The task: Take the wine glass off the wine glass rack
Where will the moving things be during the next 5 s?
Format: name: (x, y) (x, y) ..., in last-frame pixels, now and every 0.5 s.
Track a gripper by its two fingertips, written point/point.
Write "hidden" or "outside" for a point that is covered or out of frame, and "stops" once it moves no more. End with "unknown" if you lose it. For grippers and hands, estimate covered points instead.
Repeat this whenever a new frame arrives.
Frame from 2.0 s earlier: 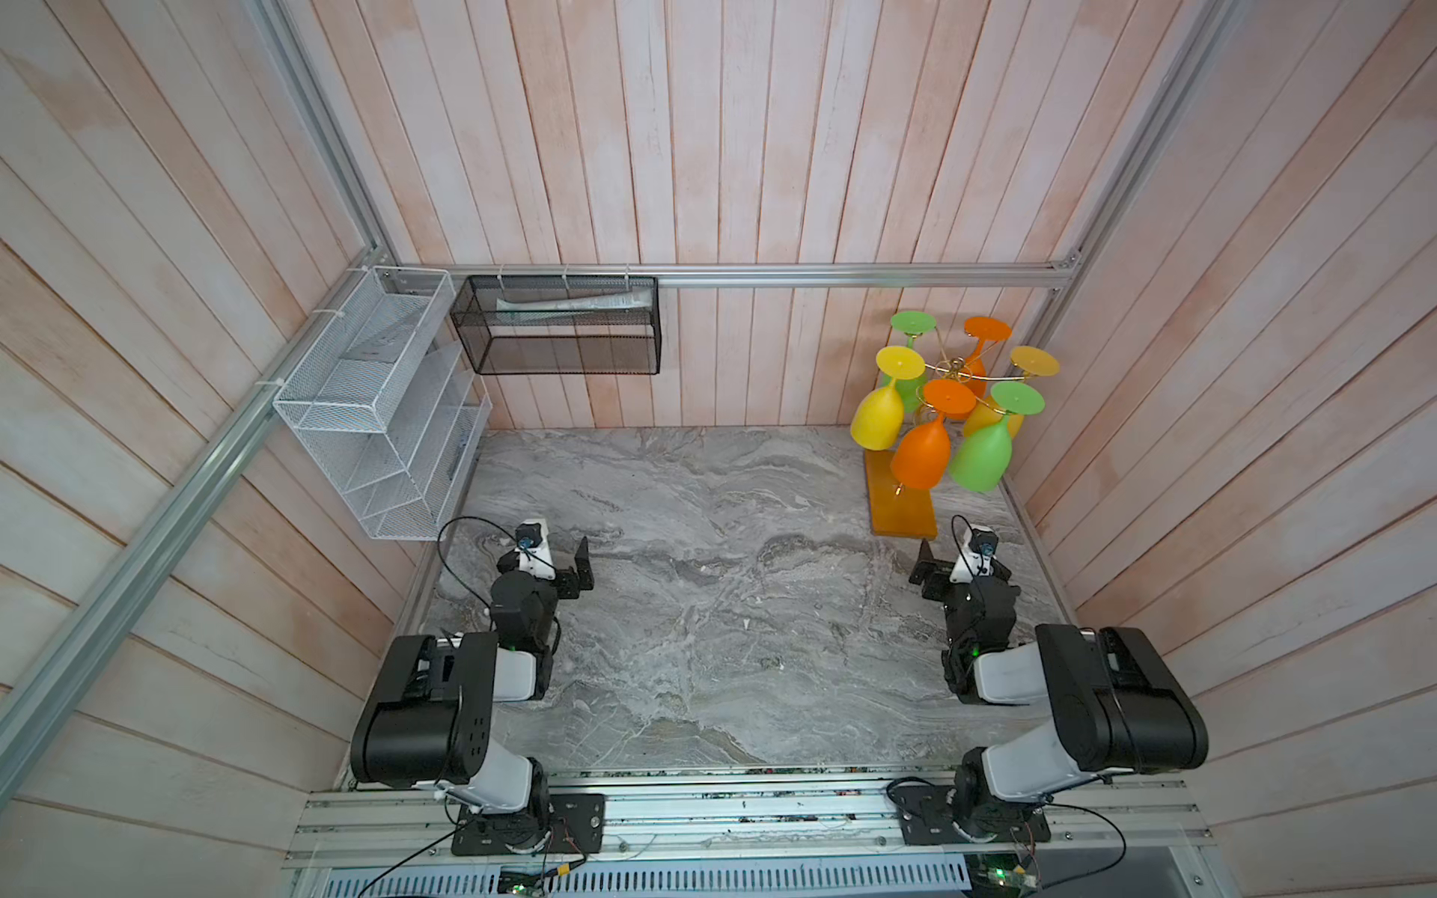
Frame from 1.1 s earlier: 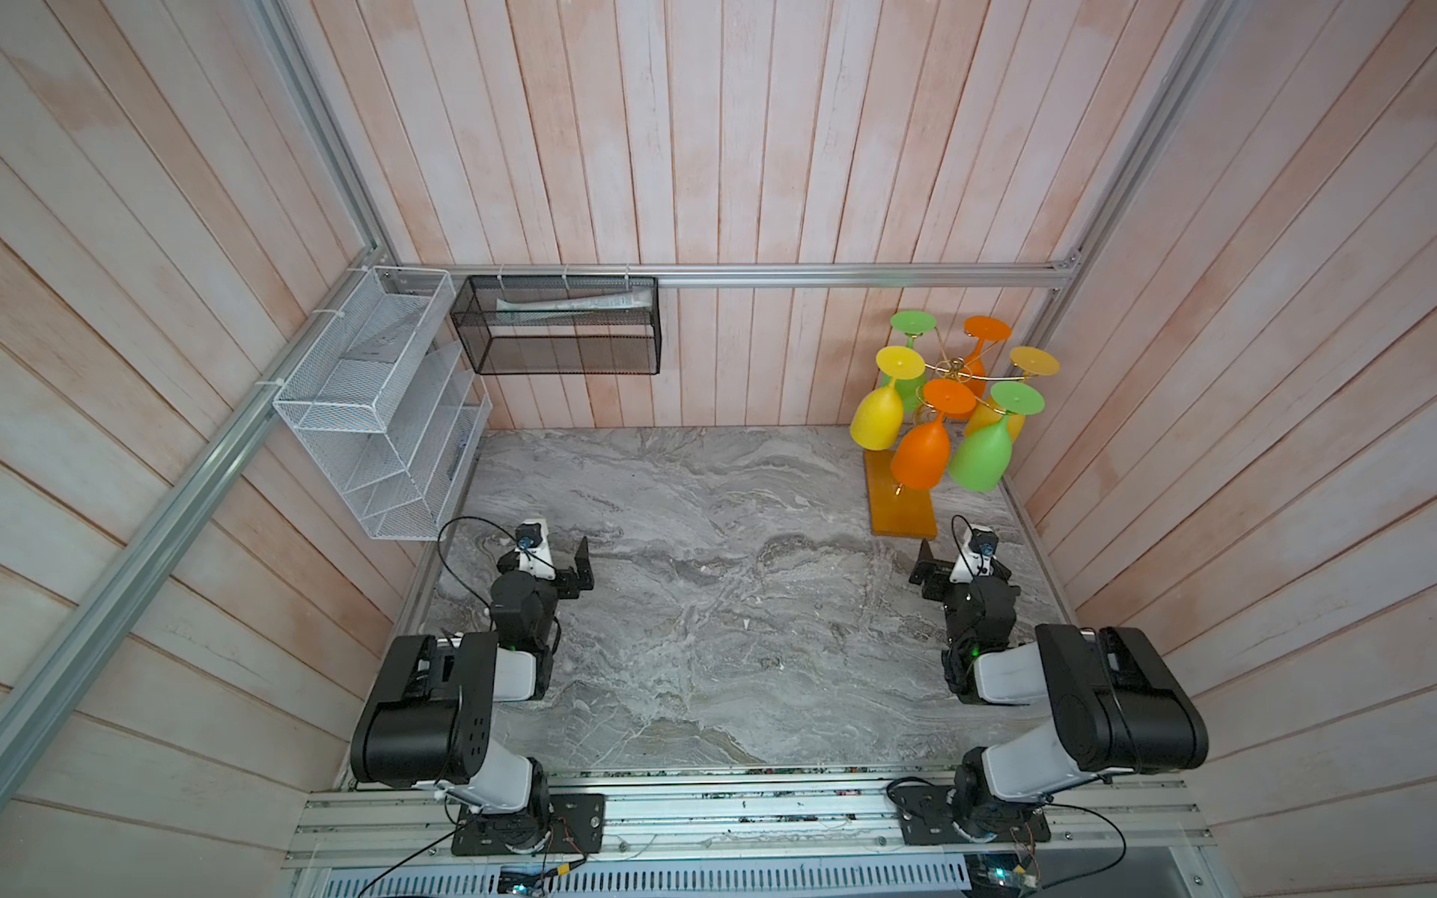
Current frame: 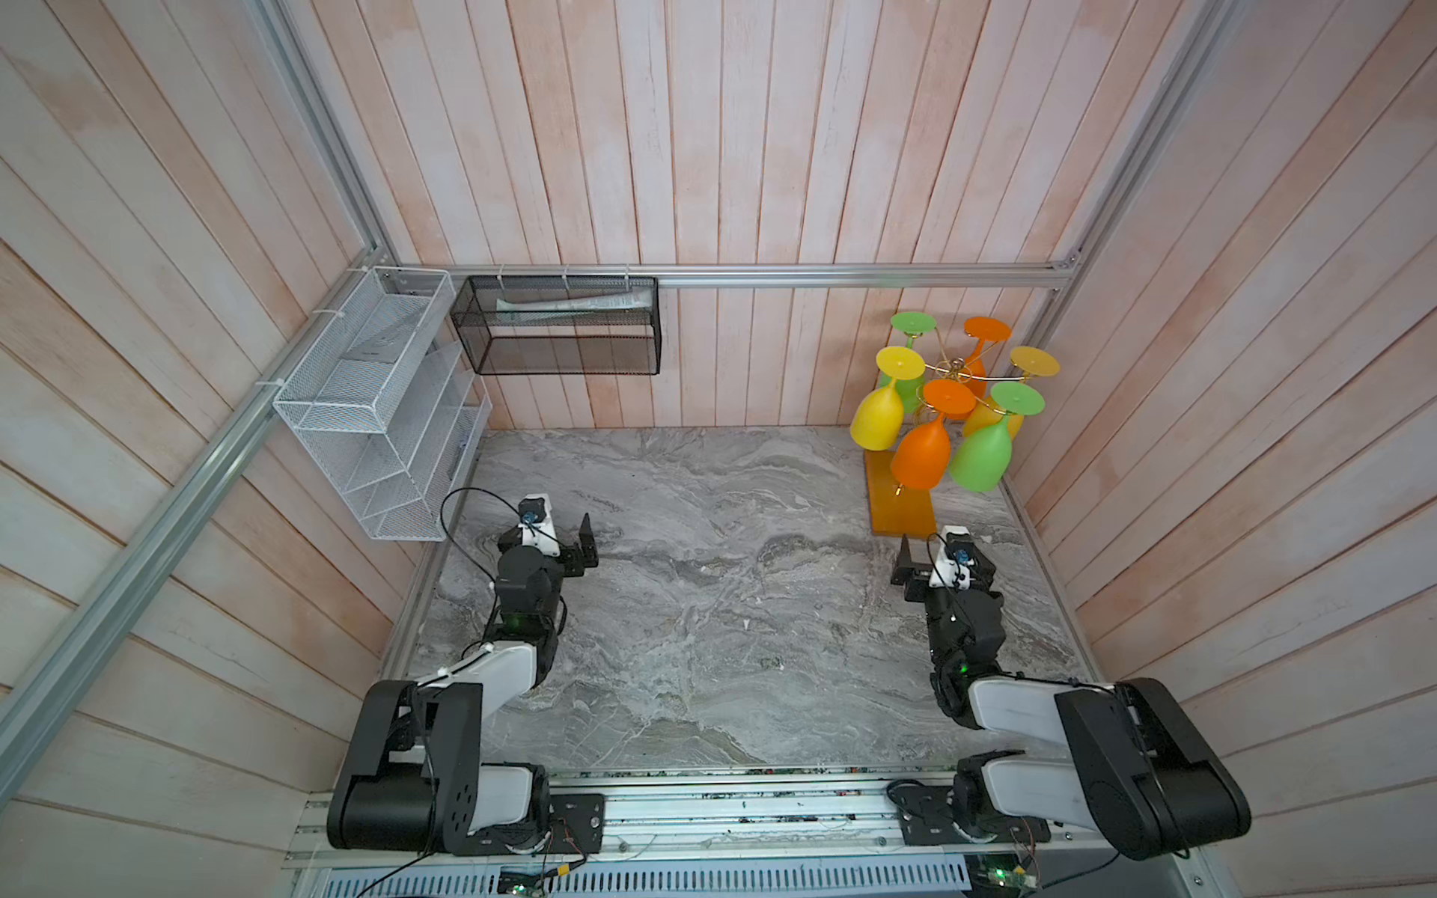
robot's left gripper: (529, 519)/(586, 516) (604, 479)/(661, 492) (683, 499)/(728, 536) (728, 504)/(771, 553) (726, 508)/(768, 561) stops
robot's right gripper: (906, 537)/(966, 541) (881, 517)/(943, 521) (923, 443)/(979, 458) (1023, 390)/(1046, 417) (1057, 403)/(1061, 429) (1040, 403)/(1037, 427) (1036, 388)/(1035, 396) (1036, 390)/(1036, 390) (1041, 390)/(1041, 391) (1039, 394)/(1039, 395) (1015, 390)/(1015, 391)

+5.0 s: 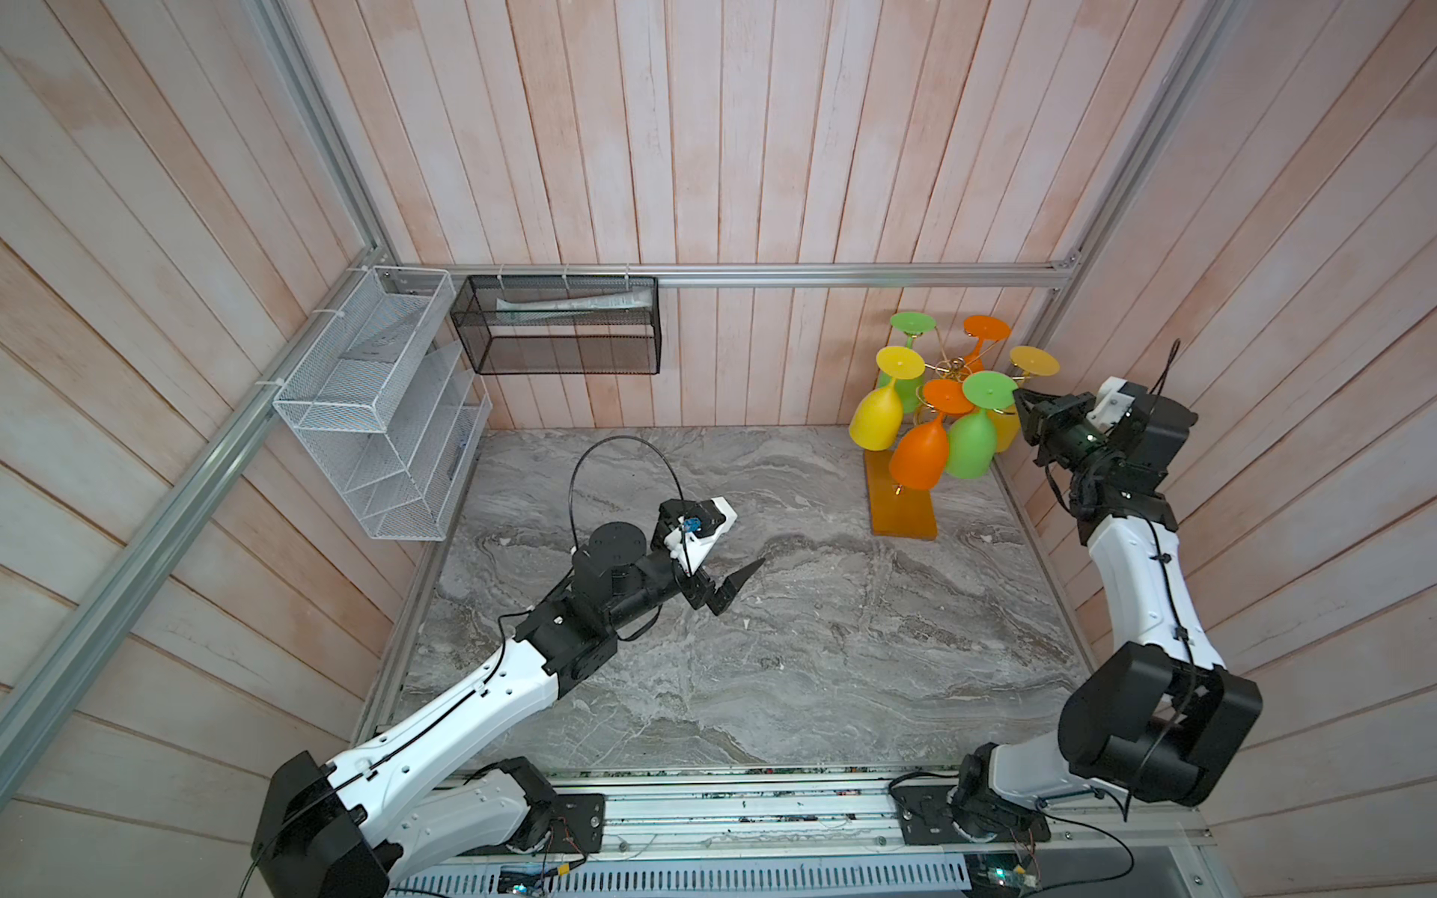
green wine glass: (974, 433) (986, 424) (1002, 424) (998, 416) (999, 415) (1020, 434) (1032, 469) (968, 530) (843, 576) (795, 570) (773, 548)
robot's left gripper: (718, 506)/(762, 560) (720, 508)/(763, 562) (724, 511)/(766, 565) (725, 512)/(767, 566) (727, 513)/(768, 568) (729, 515)/(770, 570) (732, 517)/(773, 573) (734, 522)/(775, 575) (716, 506)/(767, 548) (664, 545)/(713, 542) (667, 556)/(705, 541)
robot's right gripper: (1016, 391)/(1016, 392) (1035, 384)/(1035, 385) (1057, 389)/(1057, 390) (1047, 369)/(1046, 370) (1040, 369)/(1040, 370) (1071, 396)/(1071, 397) (1081, 434)/(1081, 435) (1001, 497)/(1002, 497) (851, 553)/(852, 553) (784, 565)/(785, 565) (754, 540)/(755, 539)

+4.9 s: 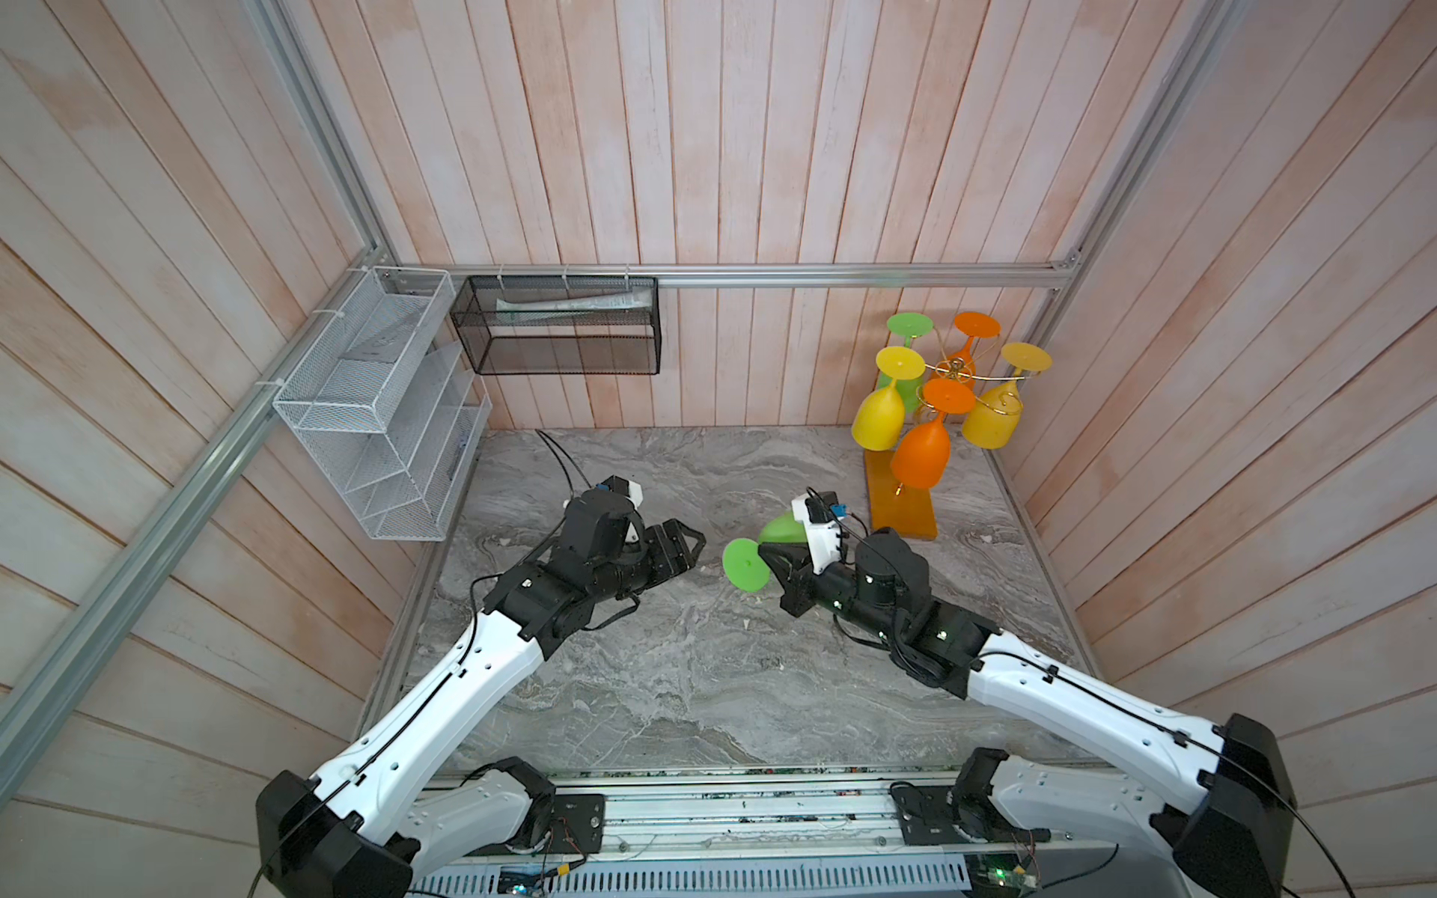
green wine glass: (775, 550) (762, 537) (755, 534) (753, 529) (752, 530) (752, 528) (764, 540) (746, 533) (747, 536) (740, 538) (723, 527)
robot's left gripper: (666, 558)/(704, 540) (673, 533)/(710, 559) (705, 517)/(730, 554) (730, 523)/(741, 555) (739, 510)/(743, 525) (743, 507)/(743, 509) (727, 505)/(728, 506) (677, 519)/(679, 519) (693, 543)/(694, 542) (687, 542)/(688, 542) (673, 538)/(674, 537)
robot's right gripper: (760, 547)/(761, 546) (755, 505)/(755, 506) (762, 499)/(763, 499) (764, 492)/(765, 492) (760, 493)/(761, 494) (762, 488)/(763, 488) (806, 474)/(822, 483) (825, 477)/(842, 481) (788, 494)/(808, 493) (775, 504)/(796, 501) (770, 515)/(792, 511)

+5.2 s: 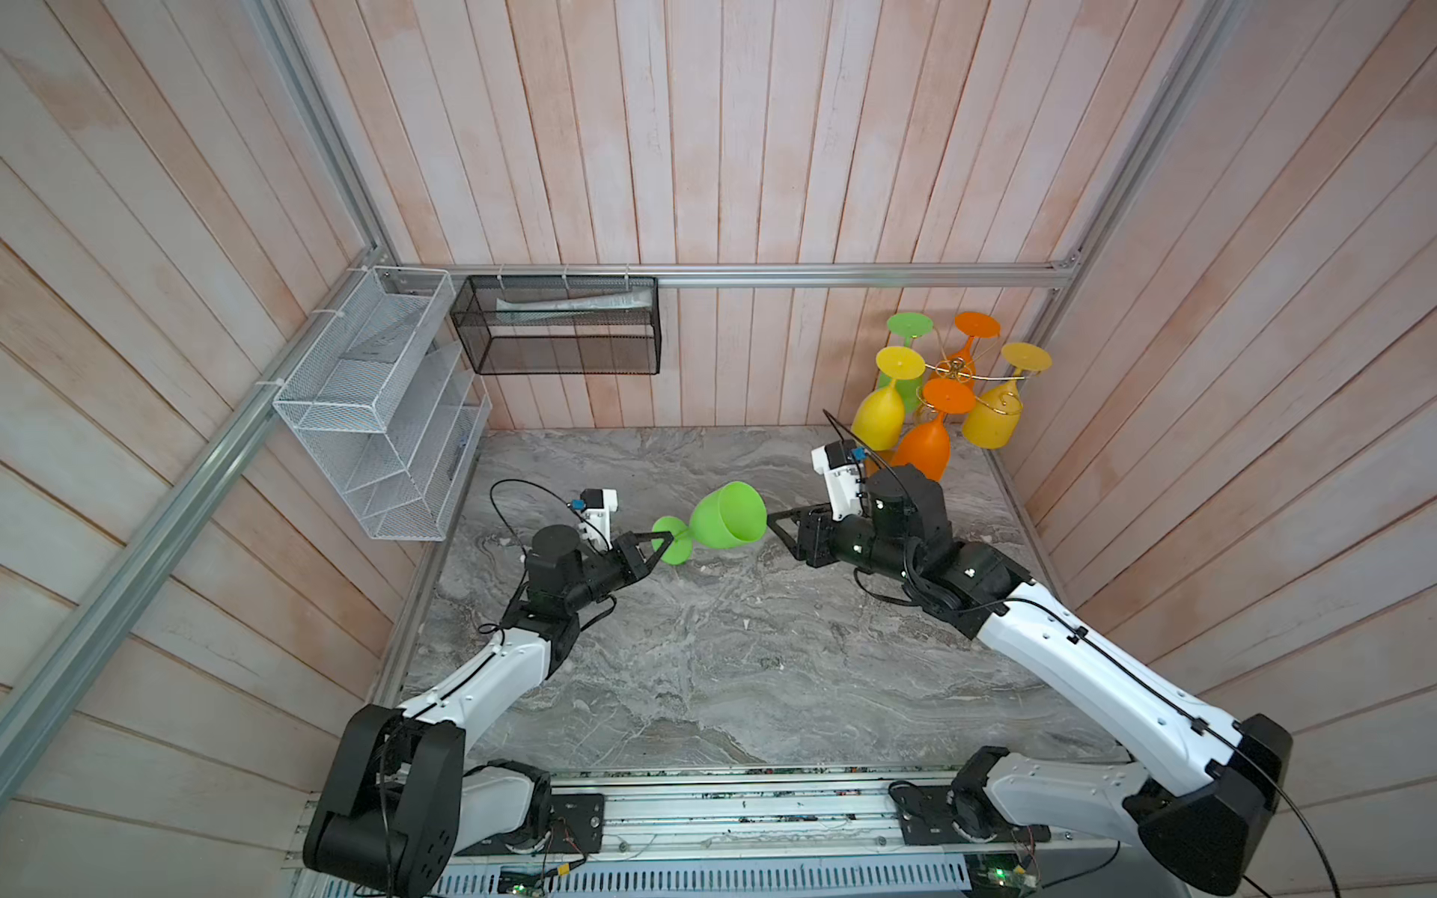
green wine glass: (716, 521) (713, 528) (708, 534) (693, 522) (648, 521) (638, 532) (631, 544) stops
robot's left gripper: (670, 537)/(670, 536) (667, 545)/(668, 544) (663, 550)/(663, 550) (612, 565)/(644, 549) (556, 618)/(590, 581) (537, 658)/(569, 616) (533, 664)/(563, 621) (529, 659)/(562, 615) (508, 619)/(551, 575) (524, 511)/(581, 491) (686, 465)/(739, 498)
robot's right gripper: (769, 519)/(790, 515) (743, 524)/(764, 519) (734, 518)/(735, 518) (721, 509)/(722, 508) (671, 505)/(671, 505) (650, 521)/(651, 521) (643, 535)/(647, 533) (629, 528)/(646, 519) (618, 494)/(648, 478) (701, 418)/(748, 402) (928, 375)/(973, 385)

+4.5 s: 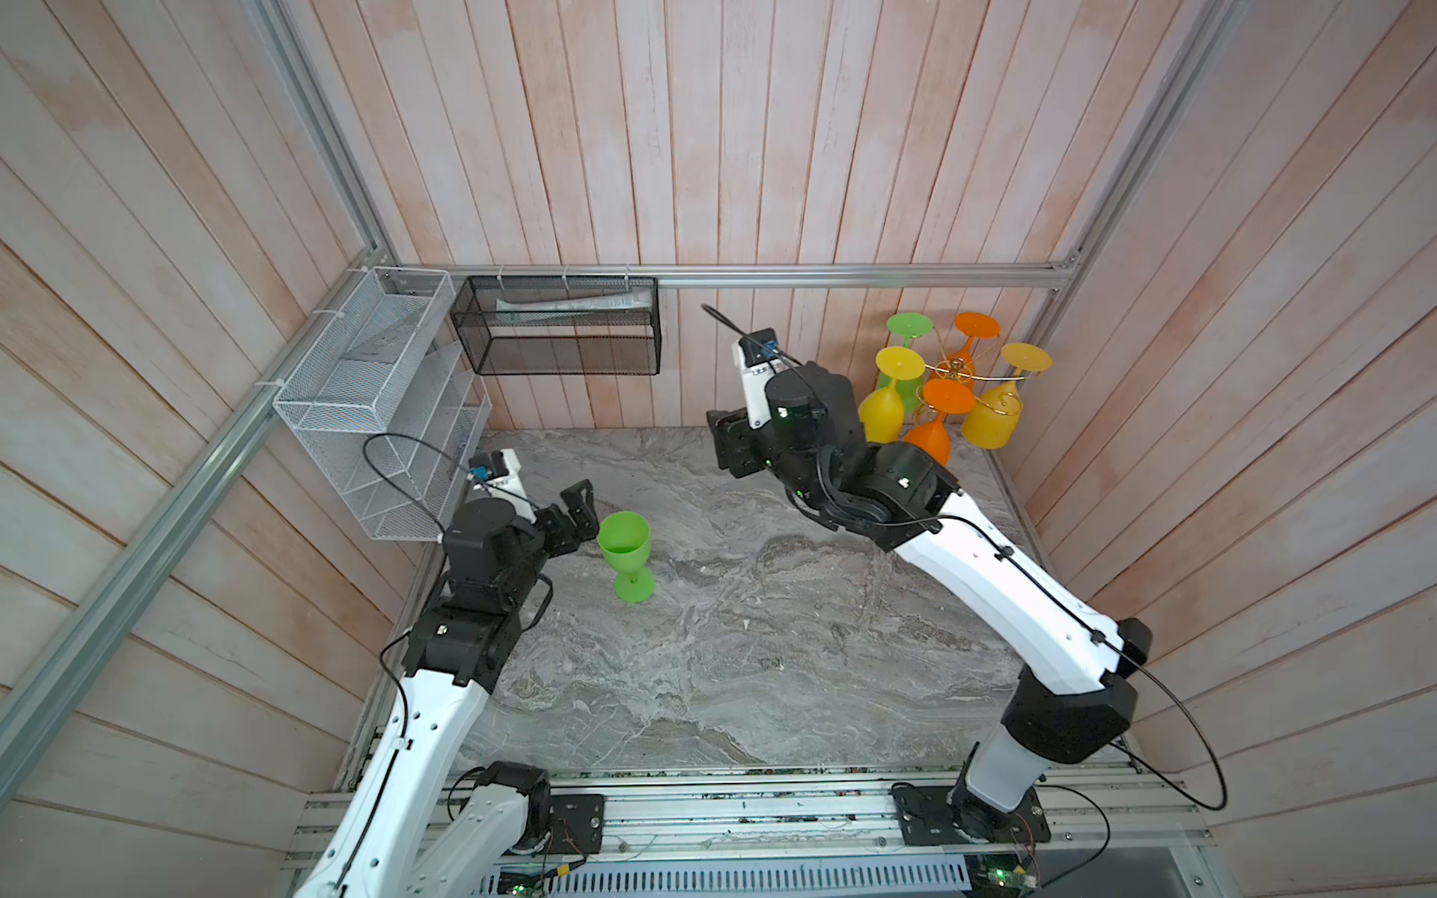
robot's left gripper: (533, 501)/(592, 484) (690, 467)/(741, 501) (731, 508)/(770, 558) (713, 505)/(758, 554) stops
robot's right gripper: (711, 414)/(759, 399) (939, 375)/(984, 386) (960, 412)/(979, 431) (947, 414)/(953, 436) (959, 407)/(962, 431) (966, 402)/(968, 426) (968, 390)/(967, 410) (967, 386)/(966, 399) (962, 392)/(962, 400) stops

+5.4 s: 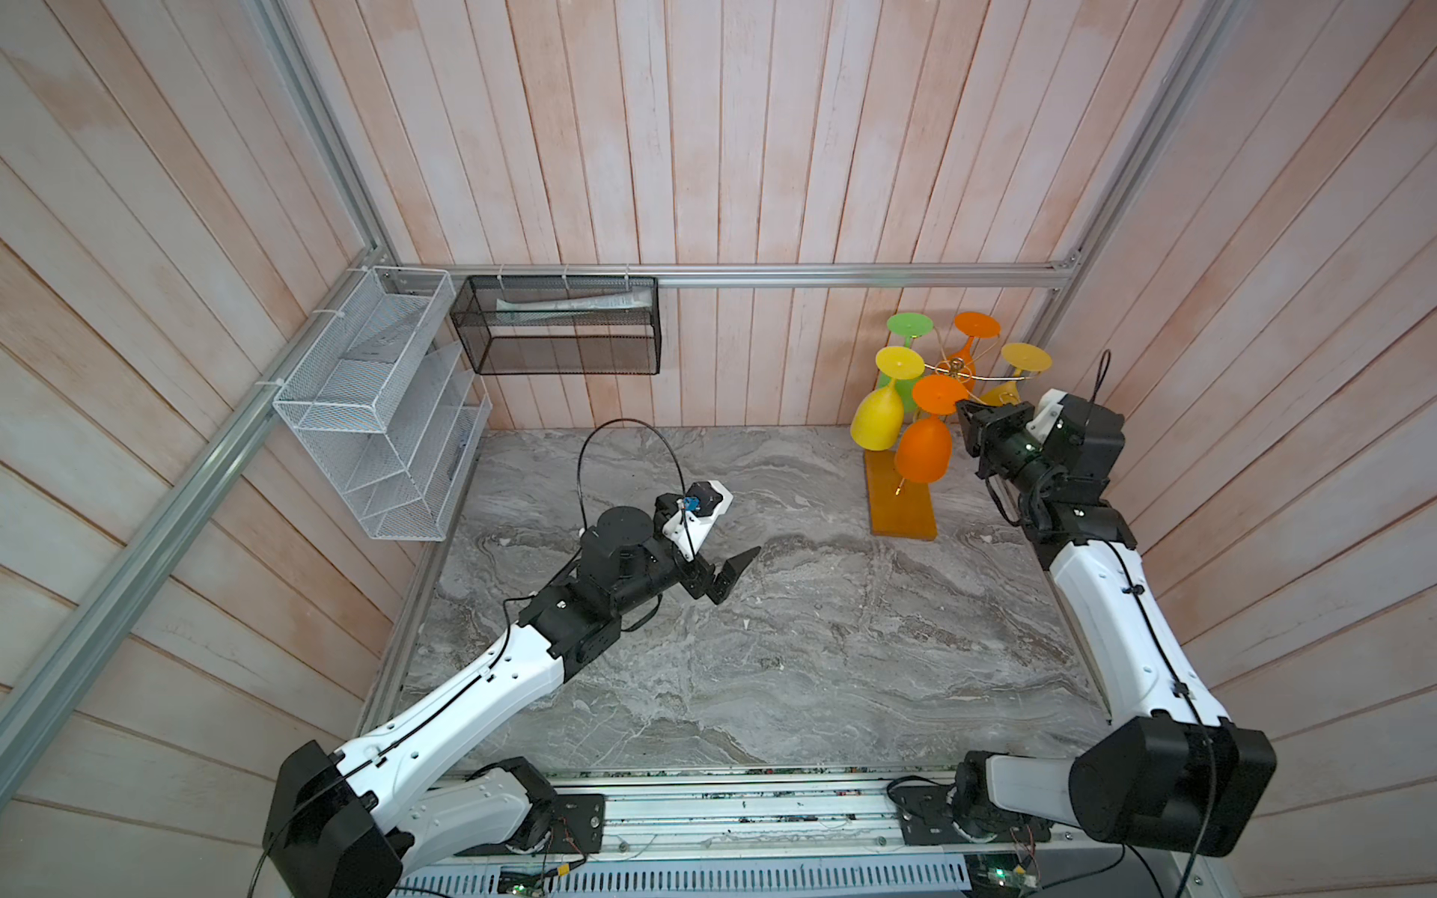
orange wine glass: (927, 436) (918, 434) (925, 418) (943, 411) (940, 423) (909, 458) (878, 493) (851, 516) (828, 521) (817, 519) (815, 516)
robot's left gripper: (711, 502)/(757, 550) (712, 503)/(758, 550) (712, 503)/(758, 550) (712, 503)/(758, 550) (712, 504)/(758, 550) (713, 505)/(758, 551) (709, 503)/(755, 548) (696, 469)/(747, 516) (755, 492)/(783, 546) (785, 490)/(797, 524) (802, 497)/(805, 517)
robot's right gripper: (960, 403)/(960, 404) (947, 399)/(947, 400) (953, 382)/(953, 383) (972, 379)/(972, 380) (991, 384)/(991, 385) (1003, 418)/(1003, 419) (911, 472)/(912, 473) (848, 498)/(849, 498) (827, 495)/(828, 495) stops

